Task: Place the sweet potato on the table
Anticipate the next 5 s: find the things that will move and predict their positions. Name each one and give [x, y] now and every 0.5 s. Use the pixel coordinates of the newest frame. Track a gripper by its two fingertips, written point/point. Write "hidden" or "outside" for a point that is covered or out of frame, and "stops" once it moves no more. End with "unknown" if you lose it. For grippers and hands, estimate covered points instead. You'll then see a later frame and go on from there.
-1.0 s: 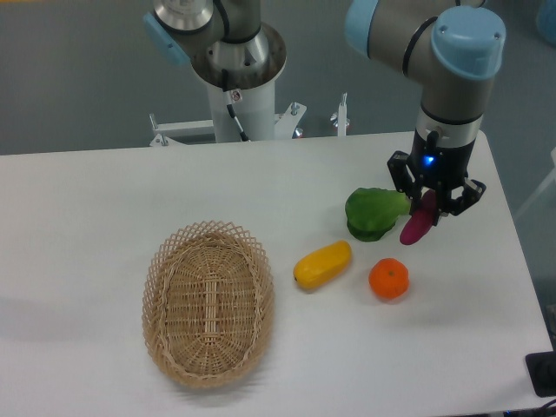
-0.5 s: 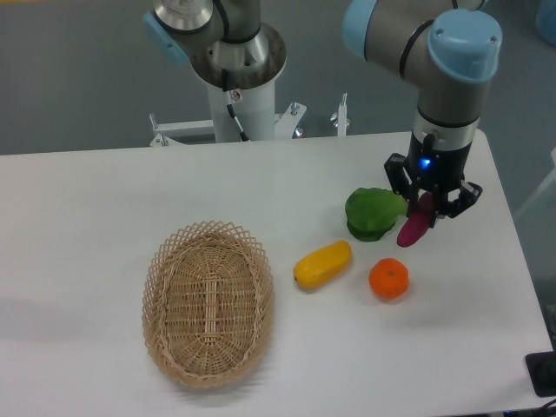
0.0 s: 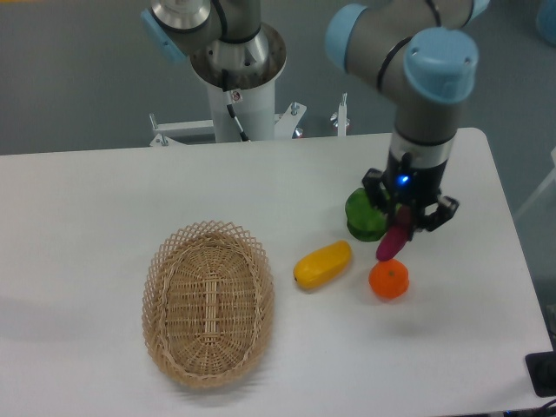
purple sweet potato: [394, 234] [338, 294] [325, 325] [324, 339] stops
gripper: [410, 235]/[390, 226] [349, 293]/[329, 286] [333, 340]/[315, 331] [334, 347]/[318, 336] [336, 343]/[318, 332] [336, 343]/[316, 331] [338, 345]/[314, 329] [356, 346]/[311, 322] [387, 309]/[334, 291] [408, 250]/[360, 223] [418, 218]/[374, 186]

